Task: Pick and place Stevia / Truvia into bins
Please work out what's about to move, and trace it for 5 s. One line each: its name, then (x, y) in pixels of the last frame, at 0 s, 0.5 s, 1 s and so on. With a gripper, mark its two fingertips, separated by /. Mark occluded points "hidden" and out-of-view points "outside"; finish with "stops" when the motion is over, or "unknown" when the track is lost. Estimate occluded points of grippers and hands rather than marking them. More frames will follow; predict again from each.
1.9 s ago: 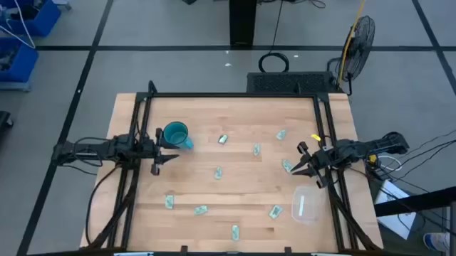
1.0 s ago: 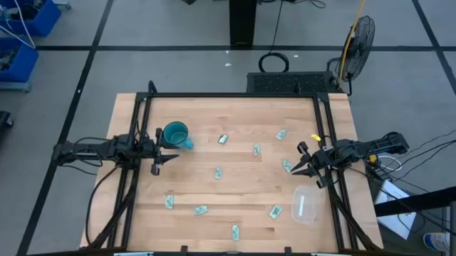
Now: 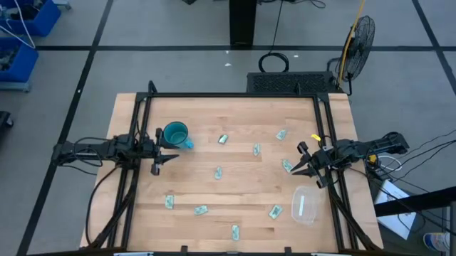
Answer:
robot's left gripper: (180, 149)/(180, 156) (180, 149)/(180, 156) (180, 146)/(180, 153) (179, 138)/(179, 144) (176, 134)/(176, 140) (165, 119)/(164, 123) (171, 104)/(172, 110) (179, 108)/(180, 114) (181, 103)/(182, 107) (193, 109)/(194, 113) (194, 109)/(195, 113)
robot's right gripper: (291, 175)/(290, 173) (291, 175)/(290, 173) (291, 175)/(290, 173) (291, 175)/(290, 173) (291, 169)/(290, 167) (293, 143)/(292, 141) (270, 149)/(270, 147) (261, 146)/(262, 144) (276, 139)/(277, 136) (286, 159)/(287, 153) (287, 160)/(290, 155)

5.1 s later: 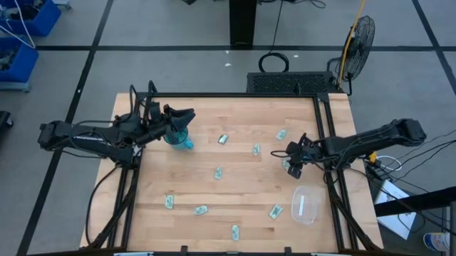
green sweetener packet: (287, 166) (287, 166) (287, 166) (286, 166) hidden hidden hidden (305, 201) stops
robot's left gripper: (194, 109)/(195, 113) (194, 109)/(195, 113) (194, 109)/(195, 113) (194, 110)/(196, 114) (194, 110)/(196, 114) (195, 111)/(197, 115) (195, 112)/(197, 115) (197, 117)/(198, 121) (187, 119)/(188, 125) (176, 180)/(176, 186) (167, 197)/(168, 204)
robot's right gripper: (287, 160)/(289, 155) (287, 162)/(289, 157) (285, 161)/(286, 159) (280, 167)/(280, 167) (303, 204)/(303, 204) (305, 195)/(305, 195) (303, 202)/(304, 199) (282, 180)/(282, 178) (268, 125)/(268, 119) (239, 122)/(240, 116) (233, 130)/(233, 124)

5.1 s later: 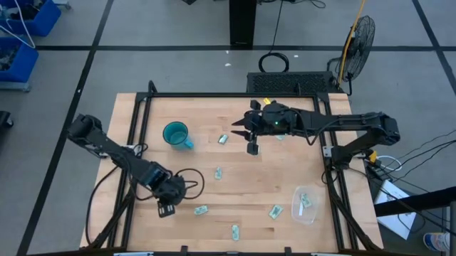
green sweetener packet: hidden (170, 202) (170, 202) (170, 202) hidden hidden hidden hidden hidden (212, 172) (220, 166)
robot's left gripper: (167, 197)/(168, 203) (164, 192)/(166, 198) (166, 193)/(168, 198) (167, 195)/(167, 195) (169, 199)/(170, 199) (170, 196)/(171, 199) (168, 193)/(169, 199) (168, 195)/(169, 200) (178, 196)/(178, 196) (207, 170)/(208, 170) (232, 145)/(232, 145)
robot's right gripper: (232, 131)/(233, 125) (232, 132)/(233, 127) (232, 132)/(233, 127) (232, 132)/(233, 127) (232, 133)/(233, 127) (232, 133)/(233, 127) (232, 133)/(233, 127) (232, 133)/(233, 127) (232, 140)/(232, 136) (237, 162)/(237, 159) (241, 158)/(240, 155)

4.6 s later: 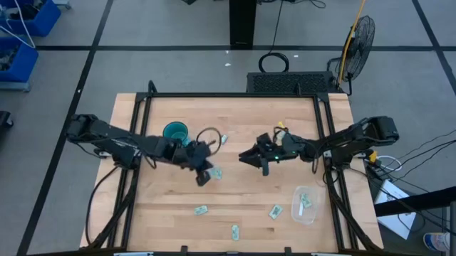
green sweetener packet: (212, 172) (222, 165) (233, 157) (239, 156) (238, 164) (236, 169) (235, 171) (236, 173) (236, 172) (246, 175) (286, 189)
robot's left gripper: (214, 165)/(214, 165) (233, 142)/(233, 142) (237, 140)/(237, 140) (241, 141)/(241, 141) (240, 136)/(240, 136) stops
robot's right gripper: (239, 158)/(239, 155) (241, 157)/(240, 154) (241, 149)/(240, 146) (239, 149)/(239, 146) (240, 167)/(240, 162) (232, 170)/(233, 162) (234, 175)/(234, 167) (238, 178)/(237, 169) (235, 176)/(235, 173) (237, 171)/(237, 171) (292, 194)/(292, 193)

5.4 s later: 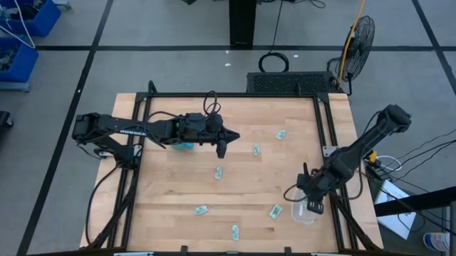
green sweetener packet: (276, 211) (276, 211) (276, 211) (276, 211) (276, 211) (274, 209) (282, 204) (292, 203) (300, 205) (306, 207) (306, 207)
robot's right gripper: (309, 201)/(309, 200) (305, 201)/(306, 195) (289, 191)/(289, 185) (277, 211)/(274, 203) (279, 213)/(275, 206) (276, 209)/(274, 206) (273, 203)/(273, 202) (315, 206)/(315, 204) (306, 205)/(306, 200) (285, 172)/(285, 168) (284, 147)/(286, 140)

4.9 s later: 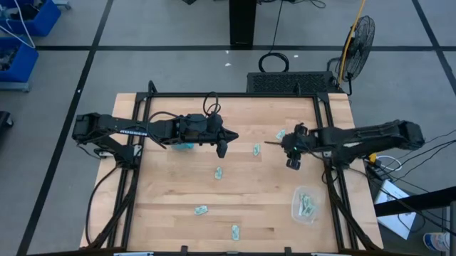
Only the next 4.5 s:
green sweetener packet: (281, 134) hidden (281, 134) (281, 134) hidden (280, 170) (297, 200) (299, 208) stops
robot's right gripper: (285, 150)/(287, 144) (275, 134)/(281, 128) (279, 137)/(285, 131) (279, 137)/(284, 134) (276, 136)/(277, 136) (281, 172)/(281, 172) (310, 206)/(310, 206) (304, 203)/(306, 201) (279, 190)/(279, 188) (256, 147)/(256, 143)

